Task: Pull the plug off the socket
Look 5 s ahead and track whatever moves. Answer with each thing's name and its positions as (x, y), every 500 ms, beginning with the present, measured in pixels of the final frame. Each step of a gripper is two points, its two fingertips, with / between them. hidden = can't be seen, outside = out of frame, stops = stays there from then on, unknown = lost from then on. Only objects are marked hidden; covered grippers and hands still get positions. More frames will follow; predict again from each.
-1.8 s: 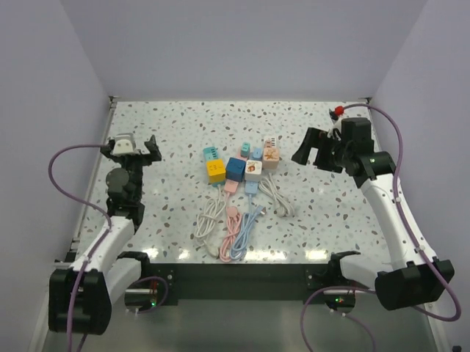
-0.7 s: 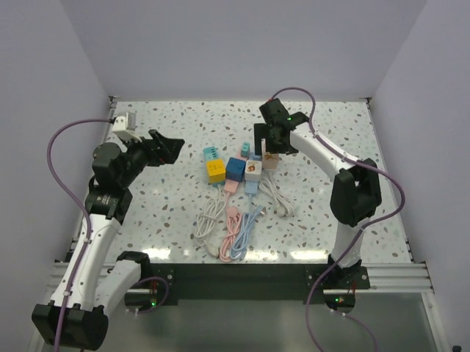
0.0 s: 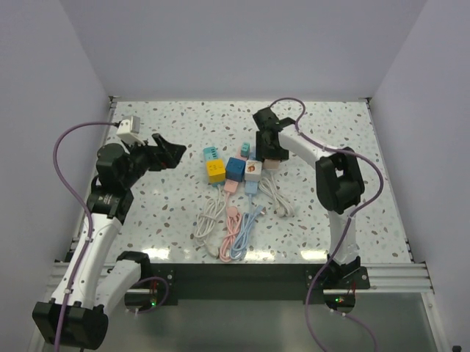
white power strip: (270, 155) (280, 154) (274, 145) (262, 138) (257, 136) (256, 136) (249, 143) (246, 146) (250, 150) (269, 143) (286, 144)
pink cube adapter: (272, 158) (285, 158) (285, 153) (279, 149) (276, 148) (275, 149) (270, 151) (267, 150) (270, 154) (286, 151) (298, 152)
small pink plug: hidden (289, 145) (283, 138) (275, 131) (271, 130) (269, 132) (262, 135) (255, 136) (258, 141) (277, 137) (293, 137)
robot's left gripper: (163, 148)/(185, 146) (183, 142)/(202, 143) (222, 145)/(239, 147) (242, 135)/(253, 138) (257, 138)/(264, 141) (263, 138)/(264, 138) (253, 145)/(254, 143) (246, 151)/(247, 148) (240, 152)/(242, 148) (242, 117)/(255, 113) (261, 139)/(278, 134)
robot's right gripper: (264, 160)/(280, 160) (275, 157)/(289, 161) (273, 156)/(282, 162) (270, 147)/(274, 152) (267, 146)/(269, 151) (267, 150)/(268, 152) (265, 152)/(267, 154) (264, 148)/(266, 150) (260, 156)/(264, 159) (277, 149)/(289, 150) (291, 153)/(306, 153)

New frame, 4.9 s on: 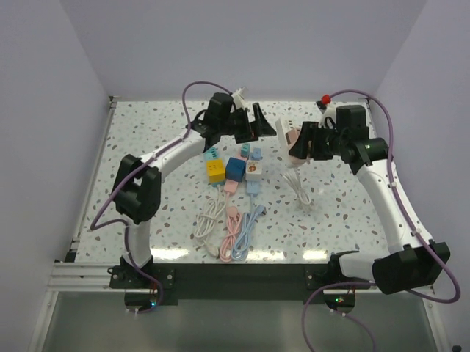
white power strip: (286, 143) (287, 150) (283, 152) (278, 153) (274, 154) (271, 154) (255, 161) (258, 169) (260, 173) (260, 171) (254, 173)
pink cube adapter: (298, 152) (300, 155) (295, 158) (291, 159) (288, 160) (286, 160) (305, 151) (328, 138) (343, 127) (342, 125) (344, 131)
small pink plug: (293, 136) (293, 141) (289, 142) (287, 143) (284, 145) (280, 146) (263, 154) (266, 163) (269, 167) (268, 165) (265, 167)
robot's left gripper: (259, 138)/(276, 133) (269, 139)/(287, 132) (278, 139)/(293, 131) (277, 140)/(292, 132) (282, 137)/(287, 134) (277, 137)/(283, 134) (260, 145)/(266, 144) (276, 155)/(280, 155) (273, 154)/(278, 154) (271, 154)/(276, 153) (262, 154)/(268, 154)
robot's right gripper: (291, 152)/(306, 152) (291, 157)/(306, 157) (285, 159)/(299, 160) (282, 160)/(297, 160) (279, 161)/(293, 162) (278, 163)/(292, 163) (299, 151)/(315, 152) (337, 126)/(350, 134) (340, 118)/(349, 128) (342, 115)/(354, 133) (326, 125)/(342, 141)

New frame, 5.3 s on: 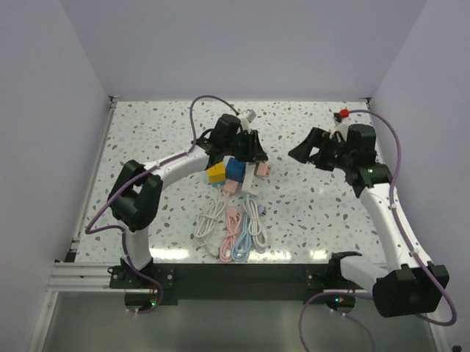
white power strip: (250, 175) (258, 180) (263, 180) (264, 179) (266, 179) (254, 156) (179, 106) (151, 105) (147, 116) (153, 116) (156, 114)
small pink plug: (263, 170) (270, 177) (274, 176) (292, 171) (322, 162) hidden (341, 155) (339, 154) (339, 153) (339, 153) hidden
robot's left gripper: (261, 158)/(268, 158) (268, 164)/(275, 164) (272, 162)/(279, 162) (270, 161)/(277, 162) (272, 162)/(278, 162) (260, 132)/(265, 132) (170, 87)/(176, 83) (138, 94)/(143, 89) (140, 111)/(143, 105) (139, 120)/(144, 102) (137, 114)/(147, 98)
robot's right gripper: (290, 153)/(308, 158) (269, 173)/(284, 175) (268, 175)/(272, 175) (279, 176)/(285, 176) (318, 158)/(324, 161) (354, 158)/(358, 163) (342, 140)/(353, 157) (340, 129)/(351, 149) (329, 123)/(340, 143) (316, 124)/(330, 143) (311, 130)/(326, 147)

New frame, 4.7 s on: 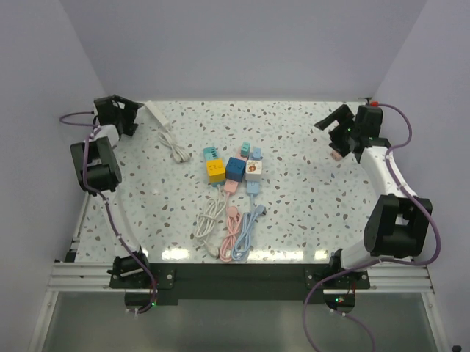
white power strip: (156, 114) (156, 114) (156, 114) (148, 113) (140, 112) (134, 111) stops
light blue power strip: (254, 172) (254, 172) (254, 172) (254, 172) (254, 172) (254, 172) (254, 172) (255, 172) (268, 176) (278, 180) (278, 180)
small light blue plug: (257, 153) (257, 153) (257, 153) (257, 153) (257, 153) (257, 153) hidden hidden hidden (277, 161) (277, 161)
white cube adapter with picture: (253, 170) (253, 170) (253, 170) (253, 170) (253, 170) (253, 170) (253, 170) (254, 170) (268, 174) (278, 177) (278, 177)
robot's left gripper: (137, 124)/(141, 104) (161, 113)/(177, 101) (167, 145)/(186, 136) (171, 146)/(173, 145) (126, 141)/(128, 140) (124, 140)/(146, 128) (144, 147)/(166, 137) (149, 154)/(170, 144) (183, 162)/(203, 157) (201, 166)/(221, 162) (207, 166)/(225, 162)
robot's right gripper: (316, 125)/(329, 143) (308, 134)/(324, 150) (308, 138)/(324, 154) (306, 142)/(322, 157) (304, 144)/(320, 159) (278, 150)/(298, 158) (245, 165)/(269, 164) (246, 174)/(268, 172) (260, 179)/(275, 178) (270, 184)/(292, 181) (270, 157)/(287, 156)

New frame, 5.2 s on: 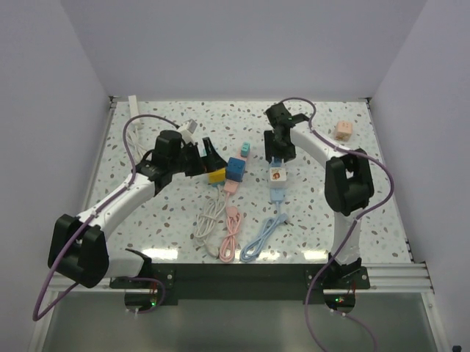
light blue power strip: (278, 180) (278, 179) (275, 179) (268, 181) (265, 181) (273, 183) (270, 182) (265, 178) (265, 172) (262, 175) (266, 177)
small light blue plug: (277, 161) (278, 161) (279, 160) (275, 163) (275, 167) (283, 169) (290, 173) hidden (328, 149) (329, 147) hidden
white cube adapter with picture: (278, 177) (279, 178) (280, 181) (274, 186) (270, 190) (278, 191) (276, 189) (272, 184) (273, 179) (269, 181) (274, 181)
robot's left gripper: (208, 168)/(227, 164) (225, 175)/(244, 174) (240, 167)/(259, 168) (252, 163)/(267, 170) (261, 169)/(265, 170) (271, 171)/(275, 173) (263, 170)/(268, 171) (262, 167)/(267, 167) (262, 160)/(266, 161) (258, 162)/(263, 163) (262, 165)/(267, 165)
robot's right gripper: (271, 162)/(284, 161) (275, 161)/(281, 161) (275, 158)/(281, 158) (269, 164)/(275, 164) (271, 169)/(277, 168) (282, 174)/(288, 173) (290, 177)/(296, 176) (318, 167)/(325, 169) (329, 142)/(334, 146) (326, 132)/(343, 145) (275, 164)/(295, 167)

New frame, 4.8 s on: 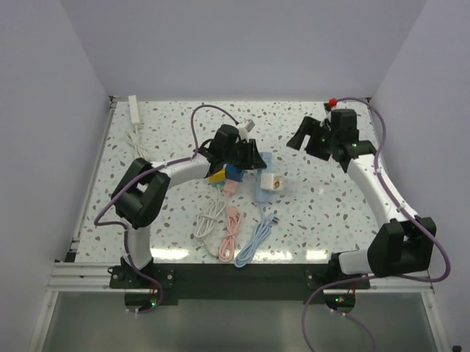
light blue power strip: (264, 177) (269, 176) (270, 175) (266, 175) (267, 173) (258, 171) (254, 148) (151, 86) (144, 115) (142, 137) (146, 138)
small light blue plug: hidden (329, 147) (329, 147) (329, 147) (329, 147) hidden hidden hidden hidden hidden (328, 137)
white cube adapter with picture: (272, 182) (277, 180) (277, 179) (274, 178) (275, 177) hidden (325, 163) (327, 159) (326, 154) (325, 151) (324, 157)
robot's left gripper: (261, 165)/(266, 165) (265, 164)/(270, 164) (267, 162)/(272, 162) (265, 159)/(275, 159) (269, 158)/(273, 158) (258, 158)/(263, 158) (258, 137)/(261, 136) (145, 70)/(147, 67) (134, 101)/(139, 97) (136, 127)/(141, 124) (129, 131)/(145, 122)
robot's right gripper: (288, 144)/(307, 151) (266, 180)/(286, 179) (268, 182)/(281, 181) (265, 182)/(277, 181) (266, 180)/(279, 178) (285, 175)/(299, 173) (319, 163)/(335, 169) (323, 158)/(338, 165) (322, 157)/(336, 164) (327, 149)/(340, 156) (323, 129)/(342, 141)

